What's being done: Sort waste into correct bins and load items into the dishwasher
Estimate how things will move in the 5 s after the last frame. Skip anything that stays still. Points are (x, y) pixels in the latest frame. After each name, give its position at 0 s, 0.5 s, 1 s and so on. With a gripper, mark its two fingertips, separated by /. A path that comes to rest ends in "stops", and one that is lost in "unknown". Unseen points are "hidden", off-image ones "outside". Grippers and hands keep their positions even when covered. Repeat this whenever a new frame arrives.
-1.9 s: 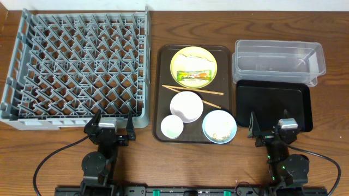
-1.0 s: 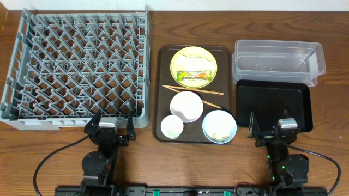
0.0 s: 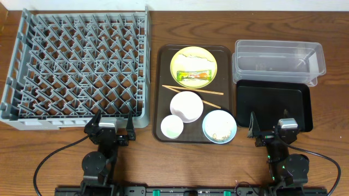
green and yellow snack wrapper: (194, 76) (194, 76) (194, 76) (194, 76) (194, 76) (194, 76) (195, 75) (199, 72) (222, 48) (269, 51) (269, 53)
crumpled white napkin: (194, 62) (194, 62) (194, 62) (194, 62) (194, 62) (194, 62) (194, 62) hidden (231, 47) (278, 58) (278, 63)
robot's right gripper: (252, 112)/(282, 110) (261, 106)/(294, 106) (272, 91)/(309, 91) (246, 42)/(278, 34) (209, 46)/(229, 33) (192, 60)/(206, 43) (185, 76)/(196, 57) (192, 68)/(192, 68) (222, 26)/(222, 26) (287, 46)/(287, 46) (284, 42)/(290, 65)

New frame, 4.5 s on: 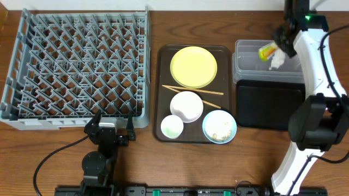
green and yellow snack wrapper: (269, 51) (269, 53) (270, 56) stops
crumpled white napkin: (278, 58) (278, 63) (277, 67) (276, 71) stops
light blue bowl: (219, 126) (219, 126) (219, 126) (219, 126) (219, 126) (219, 126) (221, 125) (232, 114) (243, 103) (260, 98) (268, 97)
rice and food scraps: (220, 129) (220, 129) (220, 129) (220, 129) (220, 129) (220, 129) hidden hidden (243, 107) (263, 108) (274, 117)
robot's right gripper: (287, 46)/(287, 46) (284, 42)/(290, 65) (255, 30)/(279, 44) (206, 85)/(226, 83) (198, 127)/(214, 119) (204, 138)/(210, 134) (208, 137)/(208, 137) (206, 132)/(206, 132) (225, 106)/(225, 106) (249, 96)/(249, 96) (262, 94)/(262, 94)

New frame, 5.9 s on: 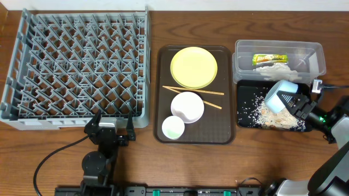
light blue bowl: (280, 96) (279, 98) (255, 90) (228, 99) (221, 113) (219, 120) (217, 123) stops
white cup: (173, 127) (173, 127) (173, 127) (173, 127) (173, 127) (173, 127) (173, 127) (173, 127) (174, 130) (179, 111) (186, 93)
robot's right gripper: (279, 92)/(279, 92) (279, 92)/(279, 92) (265, 90)/(265, 90) (202, 108)/(202, 108) (209, 118)/(209, 118) (205, 129)/(206, 129) (202, 131)/(204, 130) (181, 118)/(191, 113) (181, 126)/(182, 125) (188, 107)/(188, 107) (198, 92)/(198, 92)

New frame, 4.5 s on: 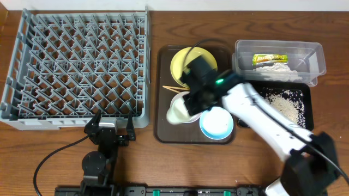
white cup: (179, 111) (186, 93) (191, 78) (190, 75) (193, 69) (195, 64) (182, 72) (171, 78) (166, 82) (163, 86) (161, 84)
robot's left gripper: (101, 109)/(130, 112) (101, 109)/(130, 112) (100, 105)/(128, 106) (128, 69)/(152, 74) (159, 77)/(159, 62) (169, 92)/(168, 76) (169, 90)/(167, 78) (169, 90)/(167, 79) (169, 90)/(167, 79) stops
robot's right gripper: (188, 107)/(188, 107) (198, 92)/(198, 92) (199, 75)/(199, 75) (198, 73)/(198, 73) (212, 65)/(212, 65) (204, 59)/(204, 59) (187, 70)/(187, 70) (175, 75)/(175, 75) (166, 82)/(166, 82) stops

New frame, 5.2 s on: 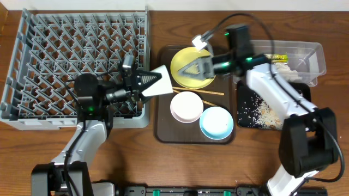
white cup: (157, 82) (134, 70) (122, 52) (121, 77) (125, 95) (129, 101) (128, 102) (128, 104) (130, 106) stops
robot's left gripper: (161, 85)/(160, 78) (135, 72)/(134, 64) (119, 55)/(124, 44) (114, 78)/(130, 70) (117, 96)/(133, 90) (120, 99)/(136, 94) (120, 101)/(137, 95) (122, 104)/(138, 99) (122, 108)/(141, 101) (121, 104)/(143, 97) (137, 81)/(160, 77)
robot's right gripper: (179, 72)/(181, 71) (193, 70)/(200, 70) (193, 78)/(208, 75) (194, 80)/(211, 75) (194, 80)/(211, 76) (195, 81)/(212, 76) (194, 80)/(212, 76) (195, 78)/(212, 73) (195, 79)/(212, 73) (195, 79)/(212, 74) (206, 71)/(229, 64)

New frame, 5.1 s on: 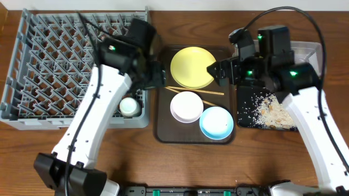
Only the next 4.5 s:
pale pink bowl: (187, 107) (187, 107) (187, 107) (187, 107) (187, 107) (186, 107) (186, 108) (185, 100) (171, 80) (167, 63)
robot's left gripper: (144, 82)/(167, 80) (153, 84)/(176, 84) (158, 89)/(179, 91) (164, 94)/(184, 98) (166, 97)/(184, 101) (167, 104)/(180, 108) (173, 107)/(174, 107) (171, 94)/(172, 94) (154, 75)/(155, 75) (148, 57)/(149, 57)
robot's right gripper: (208, 69)/(232, 61) (217, 64)/(242, 61) (244, 60)/(274, 63) (246, 60)/(275, 64) (246, 60)/(275, 64) (246, 60)/(276, 64) (246, 60)/(276, 64) (247, 58)/(277, 62) (281, 53)/(312, 63) (315, 56)/(345, 73)

